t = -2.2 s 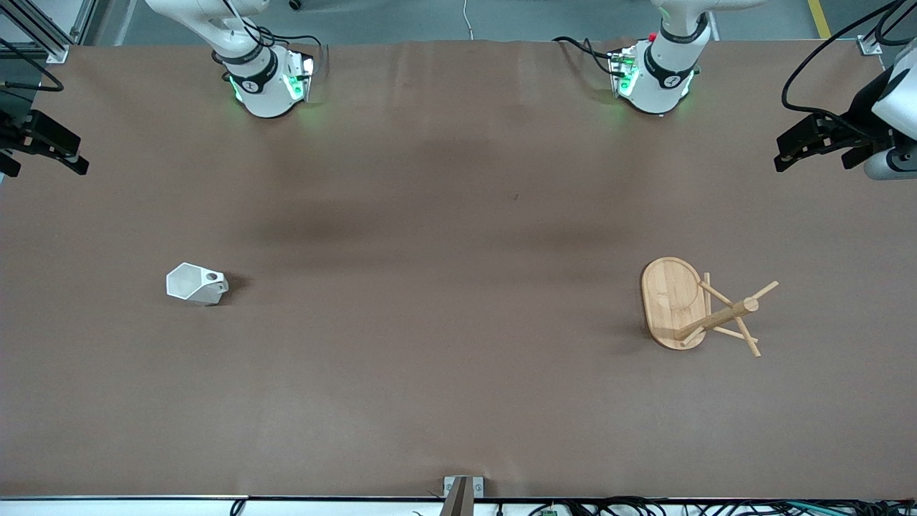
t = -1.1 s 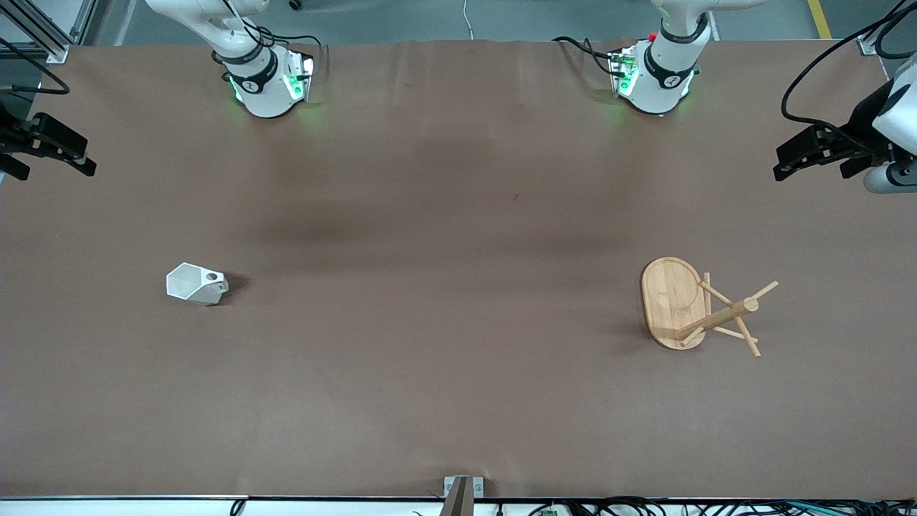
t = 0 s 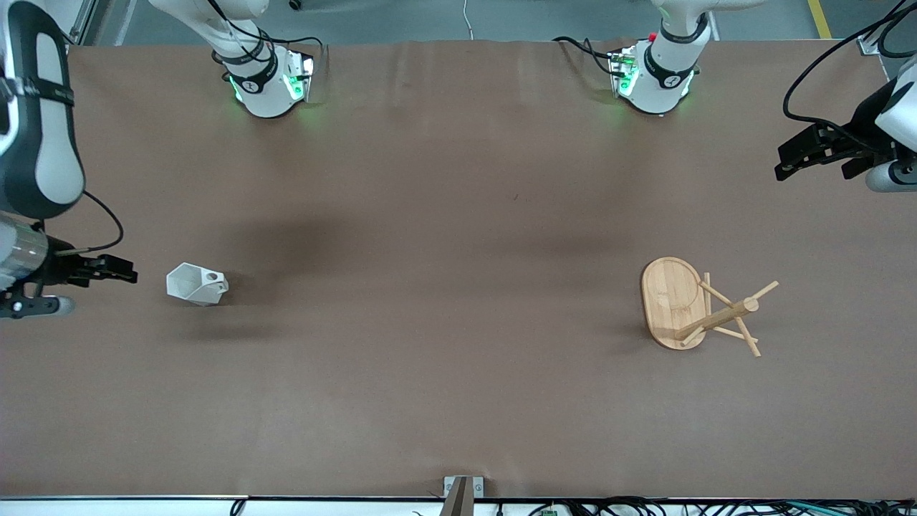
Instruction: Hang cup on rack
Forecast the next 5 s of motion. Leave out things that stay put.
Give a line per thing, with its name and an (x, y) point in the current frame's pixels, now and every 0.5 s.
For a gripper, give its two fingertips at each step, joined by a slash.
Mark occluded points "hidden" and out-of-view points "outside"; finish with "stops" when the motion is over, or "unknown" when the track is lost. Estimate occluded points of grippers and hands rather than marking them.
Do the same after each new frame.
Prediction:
white faceted cup: (196, 284) (196, 284) (196, 284) (196, 284) (227, 273) (270, 258) (314, 243) (383, 216) (412, 195) (436, 177) (437, 175)
robot's left gripper: (780, 175)/(841, 174) (780, 176)/(841, 175) (780, 178)/(842, 178) (780, 182)/(842, 181) (780, 191)/(842, 191) (777, 193)/(839, 193) (703, 186)/(760, 198) (539, 158)/(585, 193) (452, 124)/(478, 169) (444, 131)/(463, 174) (451, 140)/(467, 182)
robot's right gripper: (88, 281)/(133, 277) (113, 284)/(152, 276) (142, 290)/(177, 281) (169, 289)/(191, 283) (181, 284)/(182, 284) (211, 267)/(213, 266) (302, 248)/(302, 247) (376, 222)/(377, 221) (419, 191)/(419, 190) (429, 183)/(430, 182) (434, 176)/(435, 175)

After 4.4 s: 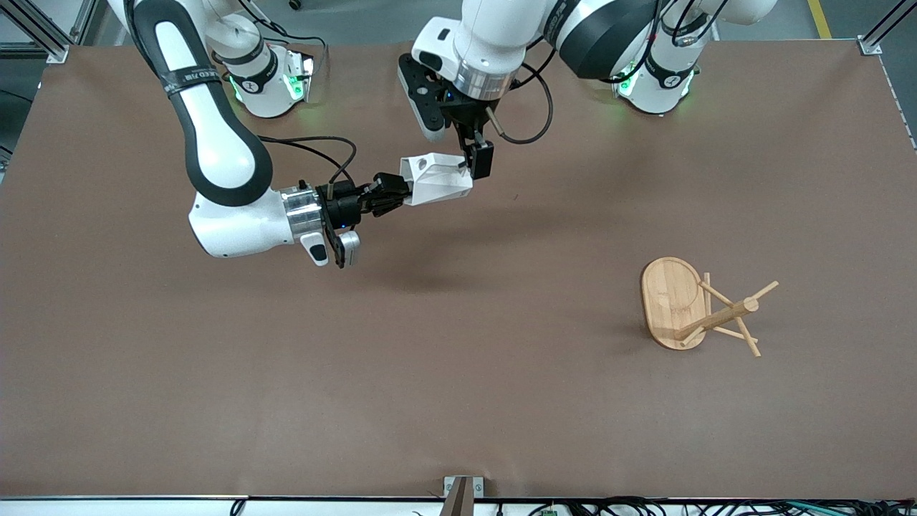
white faceted cup: (436, 178) (437, 175) (438, 173) (440, 171) (501, 205) (567, 242) (632, 277) (657, 268) (667, 270) (675, 274) (676, 280)
robot's left gripper: (443, 128)/(462, 172) (449, 138)/(465, 180) (455, 149)/(470, 188) (454, 153)/(467, 184) (469, 160)/(492, 189) (579, 234)/(614, 257) (622, 244)/(659, 258) (650, 239)/(684, 246) (655, 242)/(688, 249) (663, 245)/(695, 255) (661, 253)/(692, 264)
robot's right gripper: (428, 184)/(428, 183) (434, 177)/(434, 176) (434, 174)/(435, 173) (433, 176)/(434, 174) (430, 199)/(438, 179) (365, 241)/(380, 223) (244, 271)/(273, 257) (116, 258)/(161, 246) outside/(62, 204) outside/(59, 194) (7, 193)/(71, 192)

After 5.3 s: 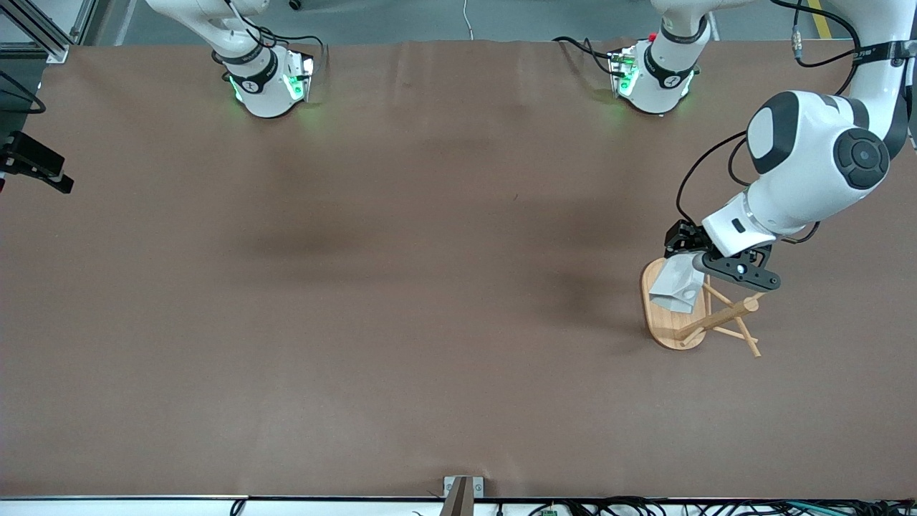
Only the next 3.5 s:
white faceted cup: (676, 284) (685, 286) (694, 295) (702, 311) stops
robot's left gripper: (668, 255)/(699, 266) (676, 258)/(707, 268) (685, 266)/(715, 277) (696, 272)/(740, 287) (732, 245)/(783, 254) (768, 208)/(827, 212) (772, 186)/(835, 191) (751, 157)/(815, 162)

